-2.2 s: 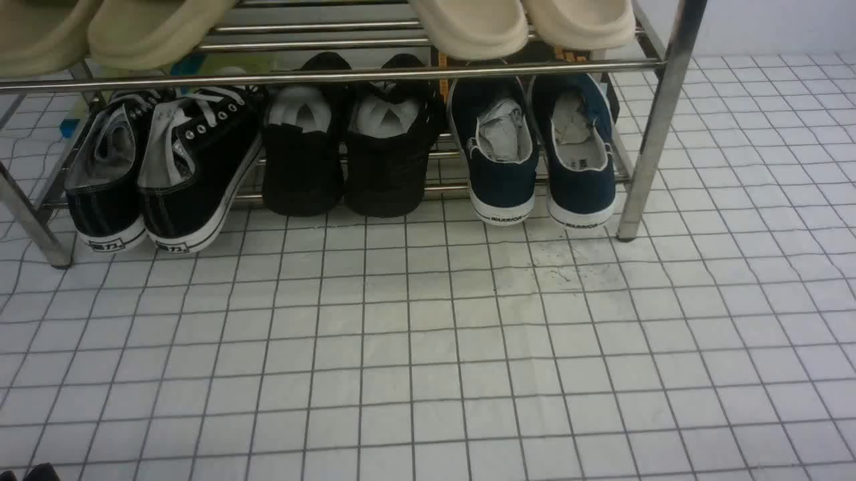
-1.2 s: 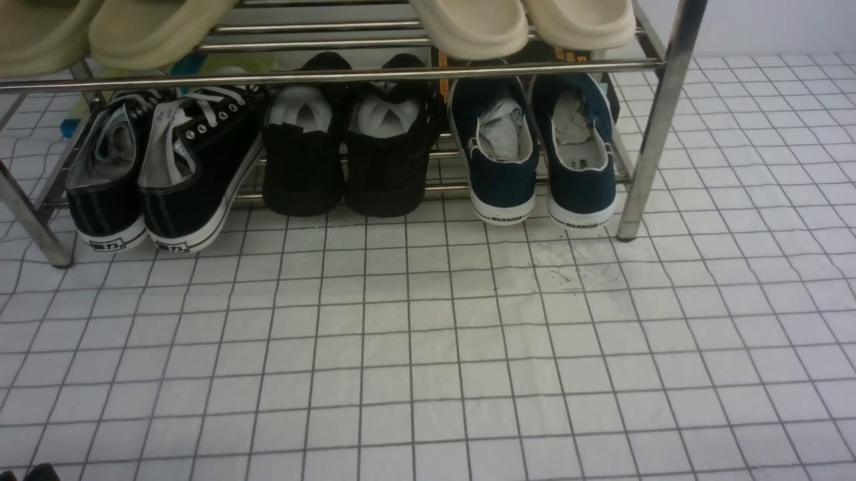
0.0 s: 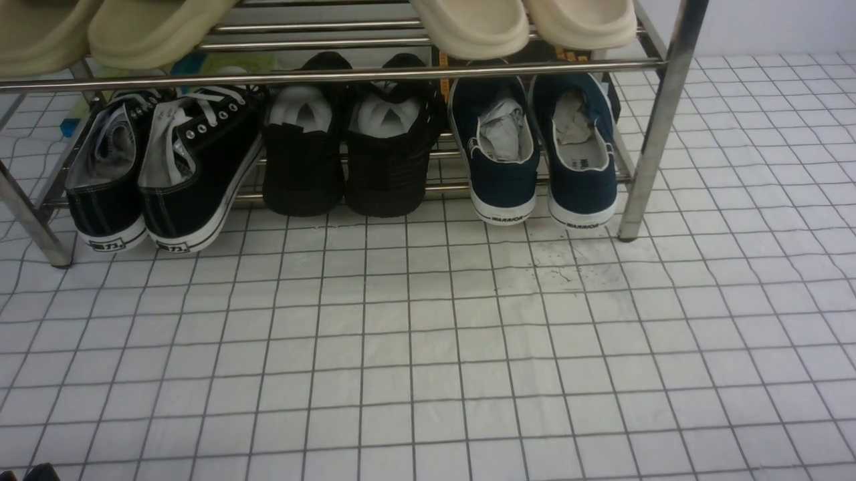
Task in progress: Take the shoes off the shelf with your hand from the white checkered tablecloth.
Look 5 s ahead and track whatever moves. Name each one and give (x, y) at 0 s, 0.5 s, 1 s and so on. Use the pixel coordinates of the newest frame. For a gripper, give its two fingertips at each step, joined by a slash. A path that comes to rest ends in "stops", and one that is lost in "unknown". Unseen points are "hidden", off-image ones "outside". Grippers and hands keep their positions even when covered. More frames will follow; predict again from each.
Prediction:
navy slip-on shoe: (492, 142) (492, 142) (492, 142) (492, 142) (492, 142) (492, 142) (512, 150) (532, 168) (560, 223) (611, 360) (615, 417)
navy slip-on shoe: (572, 142) (572, 142) (572, 142) (572, 142) (572, 142) (572, 142) (584, 150) (592, 158) (588, 165) stops
robot's right gripper: outside outside (622, 292)/(622, 293) (543, 232)/(551, 229) (476, 187)/(524, 165) (454, 159)/(500, 139) (479, 187)/(485, 183) (526, 194)/(532, 191) (542, 248)/(548, 243) (610, 386)/(616, 381) (554, 454)/(561, 450)

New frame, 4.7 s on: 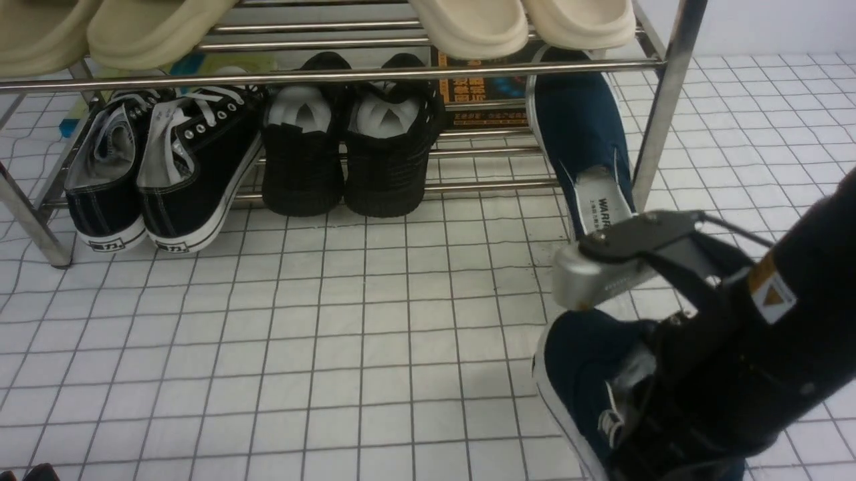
navy slip-on shoe: (638, 436) (600, 405) (561, 374) (527, 293) (518, 338) stops
navy slip-on shoe: (587, 168) (587, 168) (587, 168) (587, 168) (587, 168) (587, 168) (587, 168) (587, 168) (611, 220) (636, 271) (649, 314)
robot's right gripper: (622, 472)/(628, 467) (532, 442)/(539, 439) (516, 421)/(523, 417) (499, 332)/(506, 328) (479, 397)/(488, 392) (478, 342)/(517, 316) (551, 189)/(597, 176) (561, 223)/(598, 211) (601, 220)/(604, 219) (652, 303)/(655, 302) (636, 340)/(639, 340)

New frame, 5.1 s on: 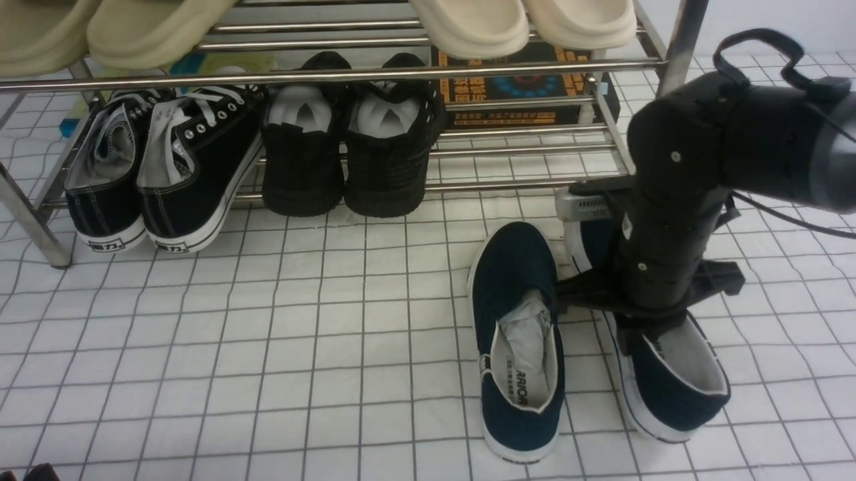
navy slip-on shoe: (642, 315) (627, 314) stops
robot's right gripper: (628, 342)/(631, 342) (583, 333)/(616, 332) (599, 307)/(617, 304) (600, 331)/(619, 327) (611, 317)/(619, 317) (607, 308)/(615, 309) (590, 322)/(633, 318) (623, 223)/(635, 220) outside outside outside

